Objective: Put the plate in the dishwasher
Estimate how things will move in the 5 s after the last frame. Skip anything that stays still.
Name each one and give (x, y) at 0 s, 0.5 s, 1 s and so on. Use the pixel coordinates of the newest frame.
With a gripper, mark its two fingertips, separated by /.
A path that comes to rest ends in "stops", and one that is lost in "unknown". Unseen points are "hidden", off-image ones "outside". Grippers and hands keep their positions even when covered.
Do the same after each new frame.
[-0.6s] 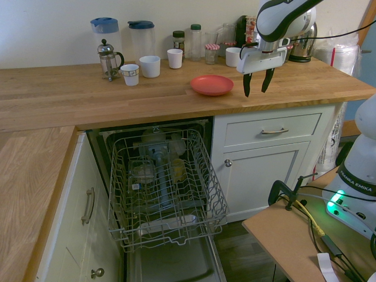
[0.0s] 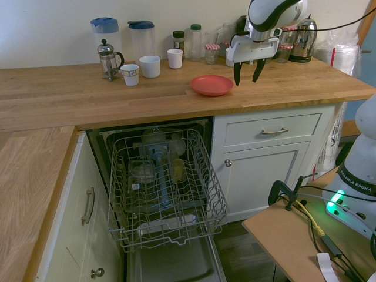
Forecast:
red plate: (211, 85) (211, 85) (211, 85) (211, 85) (211, 85) (211, 85) (211, 85) (210, 81) (209, 69) (199, 67) (180, 93)
robot gripper: (237, 86)/(254, 82) (231, 85)/(248, 82) (225, 84)/(242, 82) (222, 86)/(239, 85) (225, 85)/(237, 86) (227, 85)/(234, 85) (229, 85)/(232, 85) (230, 77)/(231, 76) (228, 59)/(230, 58) (214, 48)/(216, 46) (183, 69)/(185, 68)

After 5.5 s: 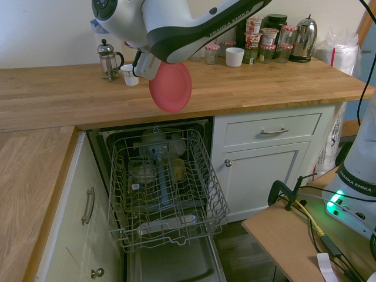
red plate: (170, 84) (165, 109) (160, 134) (156, 158) (156, 164) (157, 172) (157, 181) (156, 190) (155, 192) stops
robot gripper: (171, 61)/(173, 59) (163, 87)/(165, 85) (155, 114)/(157, 111) (148, 139)/(150, 136) (149, 148)/(151, 145) (149, 158)/(151, 156) (149, 169)/(150, 167) (148, 180)/(150, 178) (147, 186)/(149, 178) (145, 191)/(148, 175) (145, 191)/(147, 173)

